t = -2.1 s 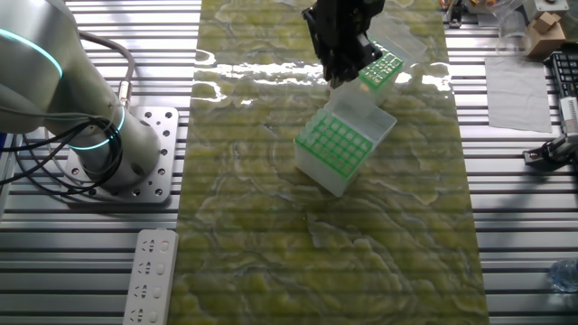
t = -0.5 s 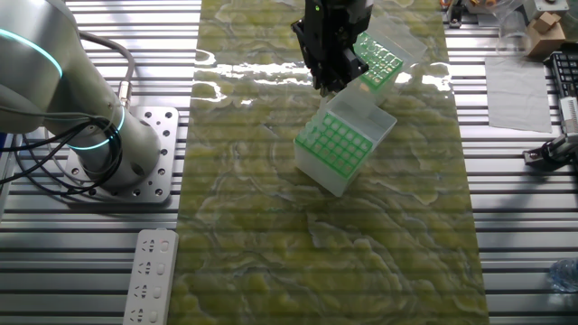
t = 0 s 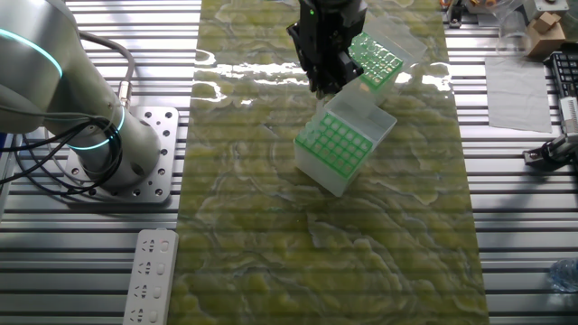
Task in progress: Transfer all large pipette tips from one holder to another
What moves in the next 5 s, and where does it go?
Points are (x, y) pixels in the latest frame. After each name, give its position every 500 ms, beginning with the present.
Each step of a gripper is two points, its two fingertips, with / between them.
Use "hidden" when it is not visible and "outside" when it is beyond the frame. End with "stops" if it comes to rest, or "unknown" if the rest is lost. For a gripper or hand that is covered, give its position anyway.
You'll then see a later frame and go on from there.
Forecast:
clear large pipette tip: (316, 119) (314, 125) (315, 129) (315, 134) stops
gripper: (318, 90)/(321, 93) (316, 96)/(319, 99) (318, 100)/(321, 104) (320, 102)/(323, 105) (316, 98)/(328, 109) (336, 79)/(345, 88) (352, 59)/(353, 59) (354, 46)/(354, 46) (354, 46)/(354, 46) (354, 45)/(354, 45) (362, 41)/(362, 41)

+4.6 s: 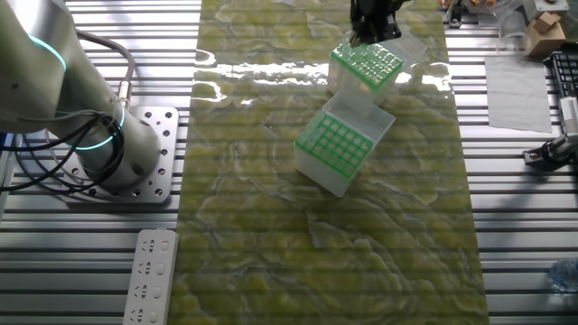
gripper: (354, 45)/(354, 45) (362, 41)/(362, 41) (361, 33)/(365, 41) (362, 29)/(366, 36) (364, 32)/(364, 32) (365, 33)/(365, 33) (370, 30)/(374, 35) (371, 30)/(375, 38) (370, 33)/(375, 40) (371, 35)/(375, 42) (369, 38)/(374, 45)

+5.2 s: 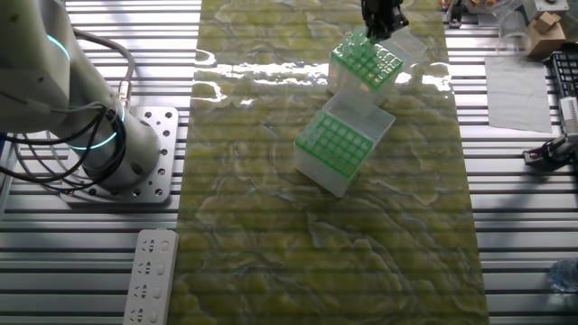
clear large pipette tip: (367, 57) (368, 50) (370, 34) (372, 14) (364, 16) (354, 20) (348, 31) (344, 45) (345, 46) (346, 48) (341, 59)
gripper: (369, 37)/(374, 44) (373, 31)/(375, 34) (376, 9)/(379, 12) outside outside outside (352, 10)/(356, 12) (349, 24)/(353, 27) (350, 24)/(353, 27) (351, 23)/(354, 26) (345, 35)/(348, 38)

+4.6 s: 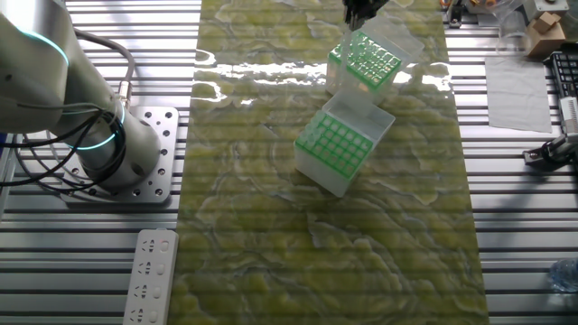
clear large pipette tip: (346, 48) (340, 61) (335, 75) (332, 85) (332, 89) (331, 93) (329, 96) (328, 98) (326, 101) (326, 105) (325, 109)
gripper: (350, 25)/(353, 29) (345, 36)/(348, 40) (335, 54)/(339, 57) (334, 64)/(338, 67) (335, 67)/(338, 70) (332, 73)/(336, 75) (329, 76)/(333, 79) (330, 75)/(333, 78) (329, 77)/(332, 79) (329, 79)/(332, 82) (328, 84)/(332, 87)

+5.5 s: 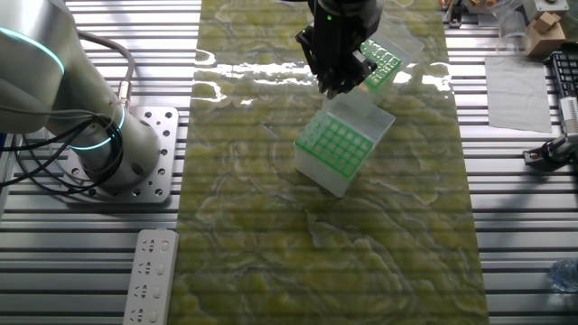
clear large pipette tip: (324, 115) (321, 126) (320, 131) stops
gripper: (327, 91)/(331, 94) (327, 93)/(335, 99) (334, 76)/(345, 86) (352, 48)/(352, 48) (353, 23)/(353, 23) (352, 17)/(352, 17) (352, 16)/(352, 16) (352, 16)/(352, 16) (352, 16)/(352, 16) (358, 27)/(358, 29) (365, 35)/(366, 44)

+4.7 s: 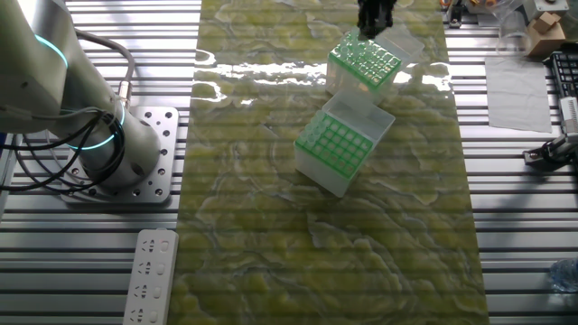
clear large pipette tip: (369, 65) (369, 65) (369, 65) (369, 65) (369, 65) (369, 65) (375, 42) (380, 18) (380, 10) (377, 13) (374, 27)
gripper: (362, 30)/(362, 38) (369, 38)/(369, 46) (369, 41)/(370, 50) (369, 44)/(370, 52) (369, 45)/(370, 53) (369, 46)/(370, 54) (373, 38)/(374, 42) (389, 9)/(390, 13) outside outside (380, 1)/(384, 4)

